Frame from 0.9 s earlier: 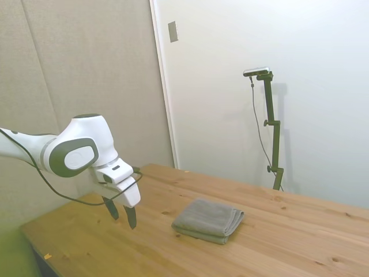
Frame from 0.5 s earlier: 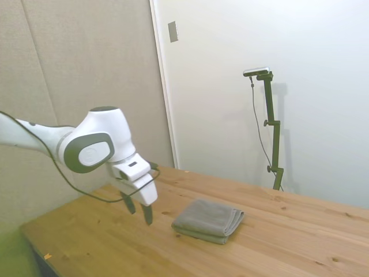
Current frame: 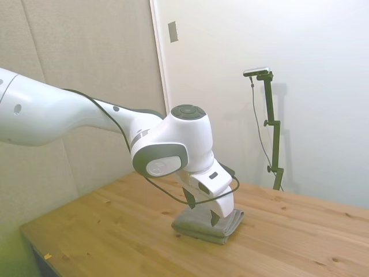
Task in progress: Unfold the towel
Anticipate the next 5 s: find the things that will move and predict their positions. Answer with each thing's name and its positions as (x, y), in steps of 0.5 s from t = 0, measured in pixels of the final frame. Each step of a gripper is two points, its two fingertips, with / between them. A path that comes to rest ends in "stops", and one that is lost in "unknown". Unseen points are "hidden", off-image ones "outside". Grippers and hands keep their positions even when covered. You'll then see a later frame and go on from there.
gray towel: (208, 221) (208, 221) (208, 221) (206, 221) (205, 221) (202, 220) (196, 217) (191, 215) (188, 215) (185, 216) (183, 216)
gripper: (215, 224)/(195, 208) (228, 233)/(209, 214) (223, 233)/(207, 215) (221, 233)/(206, 216) (217, 227)/(208, 217) (213, 219)/(211, 217) (197, 192)/(197, 192) (154, 185)/(154, 185) (144, 197)/(144, 197) (127, 196)/(121, 194) (143, 199)/(127, 196)

